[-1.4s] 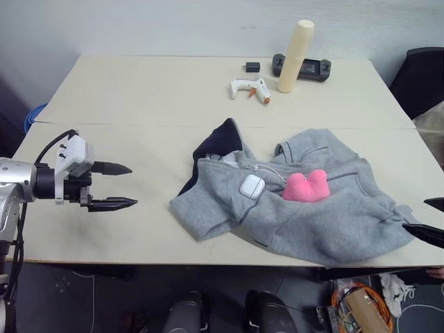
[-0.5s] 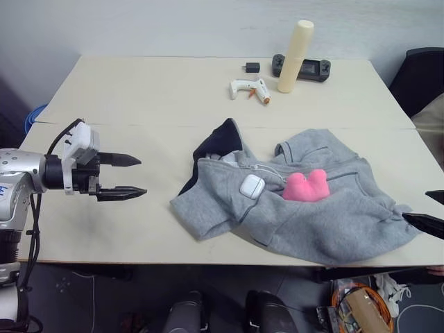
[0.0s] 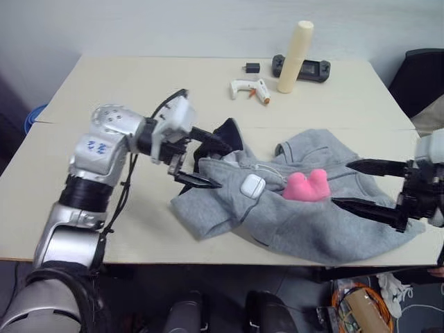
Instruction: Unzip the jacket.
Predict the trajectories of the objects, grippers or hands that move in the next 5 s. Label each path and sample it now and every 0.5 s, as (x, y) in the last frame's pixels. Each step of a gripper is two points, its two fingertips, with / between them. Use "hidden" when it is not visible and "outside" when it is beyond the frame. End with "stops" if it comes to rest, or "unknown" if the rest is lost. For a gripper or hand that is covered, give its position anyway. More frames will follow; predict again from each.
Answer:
white earbud case: (253, 187) (254, 187) (255, 187) (255, 188) (254, 192) (257, 191) (257, 193) (203, 181) (113, 159) (50, 162) (59, 176)
left gripper: (232, 151)/(223, 186) (245, 158)/(235, 192) (258, 166)/(247, 197) (265, 174)/(256, 200) (261, 182)/(257, 195) (260, 179)/(255, 200) (261, 184)/(258, 200) (208, 176)/(203, 187) (119, 158)/(111, 166) (59, 163)/(46, 168) (89, 126)/(107, 144)
right gripper: (345, 165)/(331, 199) (332, 166)/(315, 199) (318, 167)/(299, 199) (310, 165)/(290, 197) (309, 160)/(289, 192) (306, 155)/(287, 186) (308, 158)/(288, 188) (294, 159)/(278, 192) (269, 159)/(262, 199) (248, 159)/(246, 201) (277, 163)/(269, 199)

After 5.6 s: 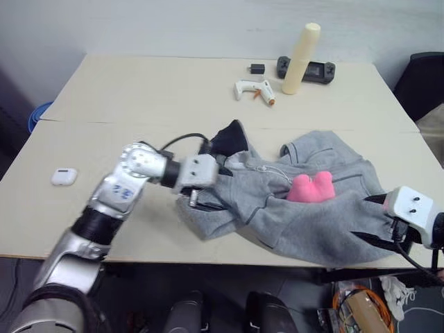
grey hooded jacket: (291, 198) (291, 198) (294, 200) (286, 216) (281, 221) (277, 221) (274, 222) stops
pink plush zipper charm: (310, 188) (310, 188) (307, 190) (288, 213) (284, 228) (280, 222) (285, 230) (282, 233) (300, 224) (341, 199) (363, 198)
left gripper: (233, 175)/(228, 209) (260, 207)/(253, 226) (255, 218)/(250, 226) (221, 223)/(217, 228) (214, 240)/(210, 246) (201, 221)/(185, 257) (216, 173)/(203, 212) (239, 167)/(227, 201) (243, 174)/(234, 201) (246, 183)/(242, 198) (244, 185)/(239, 203)
right gripper: (364, 199)/(350, 232) (392, 191)/(390, 226) (385, 213)/(385, 224) (377, 258)/(377, 263) (369, 273)/(370, 281) (363, 234)/(357, 270) (323, 206)/(308, 235) (291, 224)/(279, 238) (307, 216)/(300, 220) (349, 192)/(344, 193) (371, 186)/(366, 188)

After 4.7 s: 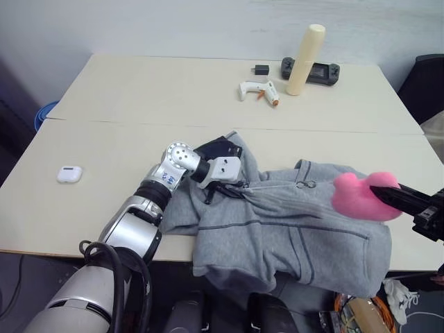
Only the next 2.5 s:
white earbud case: (68, 175) (63, 178) stops
pink plush zipper charm: (366, 198) (361, 198) (359, 198) hidden hidden (354, 161)
left gripper: (247, 185)/(245, 198) (241, 185)/(235, 206) (237, 185)/(230, 210) (235, 183)/(230, 208) (232, 182)/(229, 206) (222, 176)/(220, 200)
right gripper: (374, 185)/(369, 187) (369, 187)/(364, 189) (366, 188)/(361, 189) outside outside (361, 154)/(356, 155)

